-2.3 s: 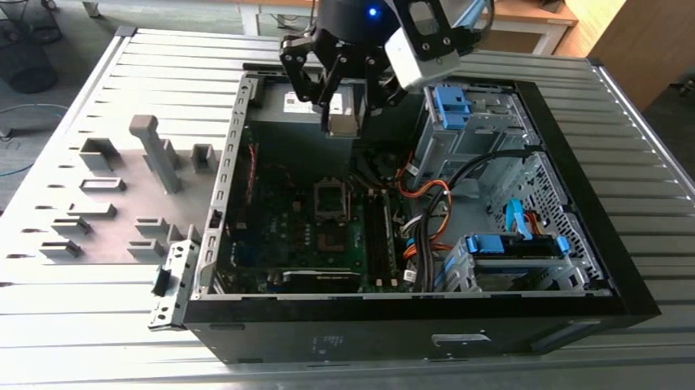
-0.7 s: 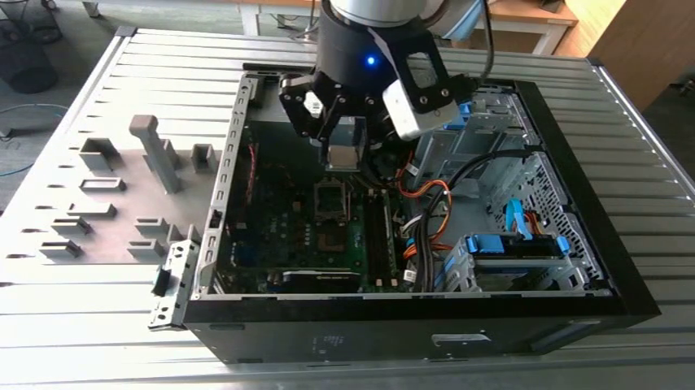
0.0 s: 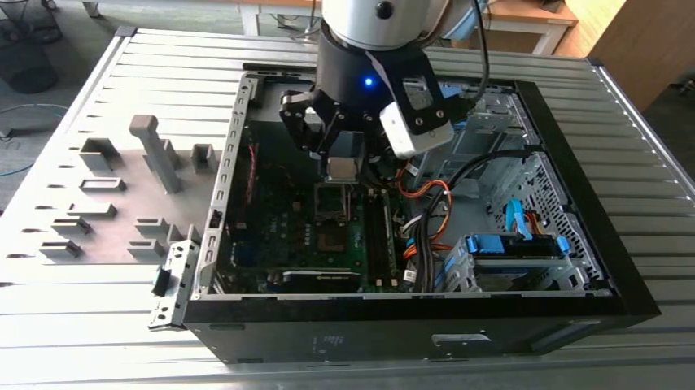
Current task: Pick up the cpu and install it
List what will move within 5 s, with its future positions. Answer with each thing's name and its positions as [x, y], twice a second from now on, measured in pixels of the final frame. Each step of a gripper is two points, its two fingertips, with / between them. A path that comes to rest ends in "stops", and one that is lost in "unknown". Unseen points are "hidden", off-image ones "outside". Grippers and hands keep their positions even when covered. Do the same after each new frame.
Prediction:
square silver CPU chip: [341, 169] [341, 174] [341, 179] [340, 184] [339, 189] [339, 193] [338, 196] [338, 199] [337, 201] [336, 203] [335, 207]
gripper: [361, 173]/[329, 172] [360, 179]/[329, 178] [360, 184]/[329, 183] [359, 188]/[328, 188] [358, 193]/[328, 192] [358, 197]/[328, 196] [357, 200]/[328, 200] [357, 202]/[328, 201] [357, 202]/[328, 201] [355, 206]/[326, 205] [354, 210]/[326, 209]

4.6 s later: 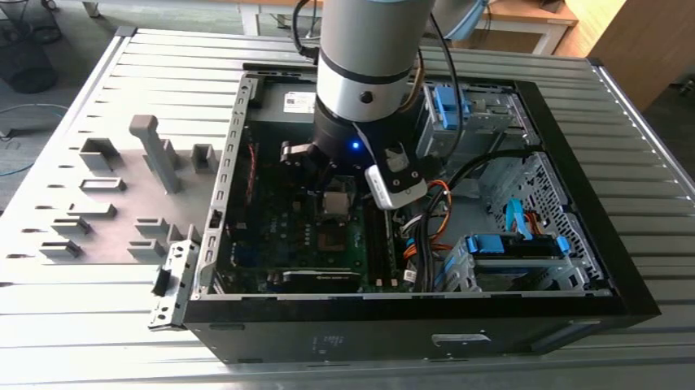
square silver CPU chip: [336, 204] [335, 207] [334, 210] [332, 213] [331, 215] [329, 217] [328, 220] [328, 221] stops
gripper: [355, 207]/[326, 206] [354, 210]/[326, 210] [353, 214]/[325, 214] [352, 217]/[324, 216] [350, 218]/[322, 217] [348, 220]/[321, 220] [347, 223]/[321, 223] stops

